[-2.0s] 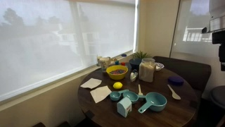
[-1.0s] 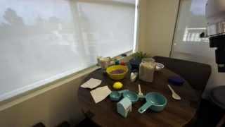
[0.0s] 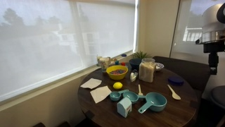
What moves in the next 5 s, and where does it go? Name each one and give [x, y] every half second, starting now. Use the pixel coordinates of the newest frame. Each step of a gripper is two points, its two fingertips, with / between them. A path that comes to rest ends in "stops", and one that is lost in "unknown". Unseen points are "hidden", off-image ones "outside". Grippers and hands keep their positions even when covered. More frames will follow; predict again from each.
dark blue jar lid: [175, 80] [175, 80] [175, 80] [175, 80] [175, 80] [175, 80] [175, 80] [176, 80] [177, 80] [178, 79] [180, 78]
gripper: [214, 73]/[213, 75] [205, 74]/[201, 76] [194, 77]/[189, 77] [189, 76]/[184, 76] [187, 78]/[182, 77] [184, 79]/[179, 78] [184, 79]/[178, 78] [184, 80]/[178, 80] [186, 80]/[180, 79] [187, 79]/[181, 79] [186, 80]/[182, 80]

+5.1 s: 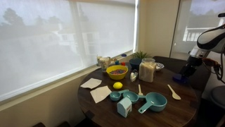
gripper: [185, 80]/[182, 80] [184, 80]/[183, 80] [185, 79]/[181, 79] [188, 77]/[182, 76] [187, 79]/[182, 78] [187, 80]/[181, 79] [188, 81]/[183, 81] [192, 81]/[186, 80] [192, 80]/[187, 80] [192, 79]/[186, 79] [190, 79]/[184, 78]

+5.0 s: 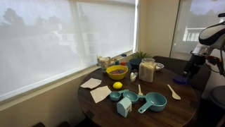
dark blue jar lid: [181, 80] [181, 80] [181, 80] [180, 80] [180, 80] [180, 80] [180, 79] [180, 78] [179, 77] [178, 76] [177, 75]
gripper: [190, 79]/[184, 78] [191, 80]/[185, 77] [189, 81]/[186, 79] [190, 81]/[186, 79] [191, 83]/[186, 79] [190, 82]/[188, 80] [189, 80]/[188, 79] [188, 78]/[187, 77] [187, 76]/[186, 76] [186, 74]/[185, 74] [184, 71]/[183, 72]

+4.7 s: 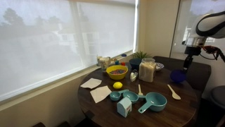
dark blue jar lid: [178, 76] [176, 75] [174, 73] [170, 74] [168, 74] [166, 75] [166, 77] [167, 79] [166, 81] stops
gripper: [185, 73]/[185, 73] [183, 70]/[183, 71] [179, 68]/[179, 70] [176, 70]/[176, 71] [173, 69]/[174, 70] [173, 72]/[174, 74] [174, 75]/[175, 78] [177, 77]/[178, 79] [177, 73]/[179, 78] [177, 68]/[177, 75] [176, 69]/[175, 76]

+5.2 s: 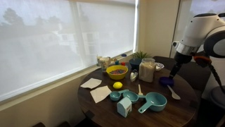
cream plastic spoon: [174, 93] [174, 93] [174, 93] [174, 93] [174, 93] [175, 92] [178, 87] [181, 83] [180, 82] [170, 61] [169, 59]
gripper: [175, 72]/[170, 78] [173, 80]/[164, 84] [173, 82]/[163, 86] [174, 85]/[164, 88] [174, 88]/[165, 90] [170, 89]/[167, 89] [170, 86]/[169, 86] [175, 79]/[173, 79] [174, 78]/[173, 78] [166, 56]/[164, 56] [166, 56]/[164, 56]

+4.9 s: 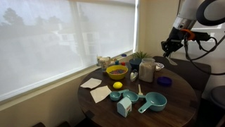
cream plastic spoon: [170, 60] [164, 53] [157, 52] [150, 51] [147, 54] [147, 58] [147, 60] [149, 61] [151, 61] [152, 60] [152, 58]
gripper: [166, 56]/[164, 56] [162, 50]/[160, 50] [153, 44]/[152, 43] [148, 46]/[147, 46] [147, 49]/[145, 48] [146, 51]/[144, 50] [146, 54]/[145, 54] [149, 54]/[147, 54] [151, 56]/[149, 55] stops

